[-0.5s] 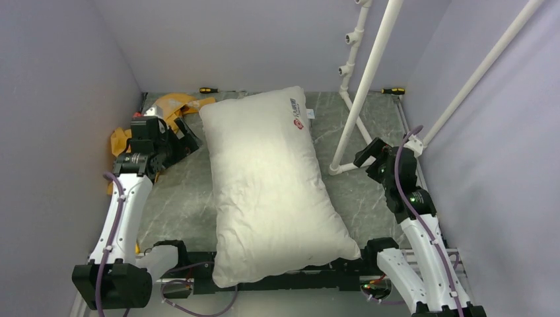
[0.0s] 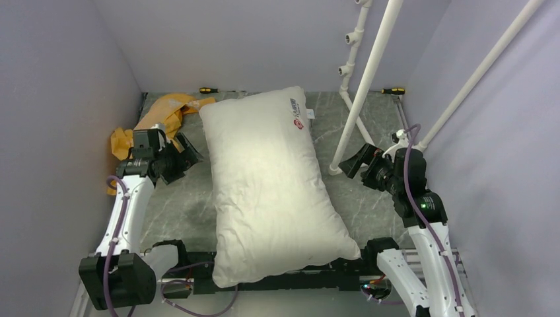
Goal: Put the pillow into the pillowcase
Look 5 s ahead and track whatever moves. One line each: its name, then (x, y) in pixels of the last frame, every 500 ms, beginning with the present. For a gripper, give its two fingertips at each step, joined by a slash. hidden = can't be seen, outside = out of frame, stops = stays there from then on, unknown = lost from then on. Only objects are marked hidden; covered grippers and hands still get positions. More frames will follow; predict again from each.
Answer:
robot's left gripper: (184, 174)/(203, 159) (157, 171)/(175, 153) (167, 156)/(167, 156) (157, 102)/(157, 102) (179, 32)/(179, 32) (233, 131)/(252, 123) (194, 158)/(220, 153) (223, 173)/(231, 172) (239, 145)/(239, 145) (297, 185)/(297, 185) (291, 181)/(291, 181)
robot's right gripper: (341, 164)/(362, 173) (330, 172)/(348, 178) (327, 174)/(343, 180) (326, 172)/(342, 179) (325, 170)/(339, 176) (321, 170)/(334, 177) (302, 177)/(315, 182) (290, 176)/(304, 180) (294, 172)/(310, 176) (292, 160)/(301, 165) (282, 162)/(284, 167)

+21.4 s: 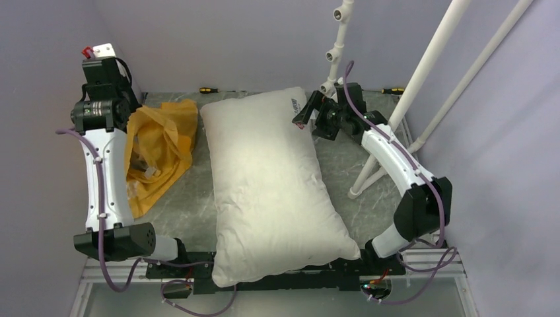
white pillow: (270, 187) (270, 187) (270, 188) (267, 188) (268, 190) (270, 191) (276, 191) (274, 194) (269, 195) (264, 197) (262, 199)
orange pillowcase: (157, 151) (164, 152) (165, 153) (164, 153) (163, 154) (163, 155) (173, 146) (174, 144) (177, 145) (178, 144) (178, 133)
robot's left gripper: (126, 103)/(126, 103) (154, 127)/(154, 127) (163, 130)/(163, 130) (170, 130)/(170, 130) (164, 130)/(164, 130) (163, 114)/(163, 114) (184, 82)/(184, 82) (186, 80)/(186, 80) (189, 81)/(189, 81) (207, 83)/(207, 83) (205, 85)/(205, 85)
robot's right gripper: (295, 120)/(314, 132) (295, 109)/(307, 126) (293, 103)/(304, 119) (276, 109)/(276, 110) (278, 105)/(279, 105) (291, 121)/(291, 121) (304, 126)/(305, 126) (294, 128)/(294, 128) (286, 130)/(286, 130) (267, 132)/(267, 132) (260, 130)/(260, 130)

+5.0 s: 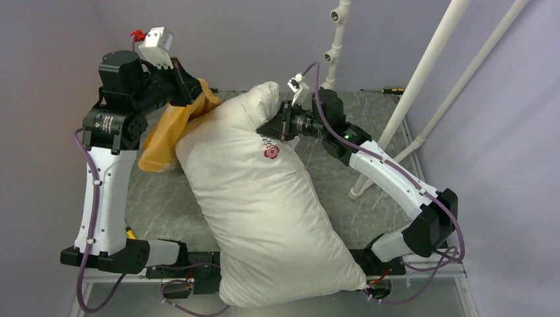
white pillow: (262, 200) (263, 201) (266, 201) (266, 203) (265, 207) (262, 213) (258, 219) (253, 223) stops
orange pillowcase: (178, 131) (178, 137) (181, 141) (182, 142) (183, 144) (182, 149) (182, 154) (178, 157) (172, 162) (176, 161) (181, 160)
robot's left gripper: (206, 85)/(206, 85) (213, 96)/(213, 96) (216, 113)/(216, 113) (223, 107)/(223, 107) (228, 116)/(228, 116) (233, 105)/(233, 105) (230, 123)/(230, 123) (215, 106)/(215, 106) (220, 114)/(220, 114) (220, 138)/(220, 138) (216, 139)/(216, 139)
robot's right gripper: (259, 131)/(259, 131) (261, 134)/(262, 134) (273, 134)/(274, 134) (248, 140)/(248, 140) (261, 145)/(262, 144) (247, 143)/(247, 142) (227, 160)/(228, 159) (221, 177)/(221, 177) (216, 180)/(216, 179) (214, 176)/(214, 176) (219, 163)/(220, 163)

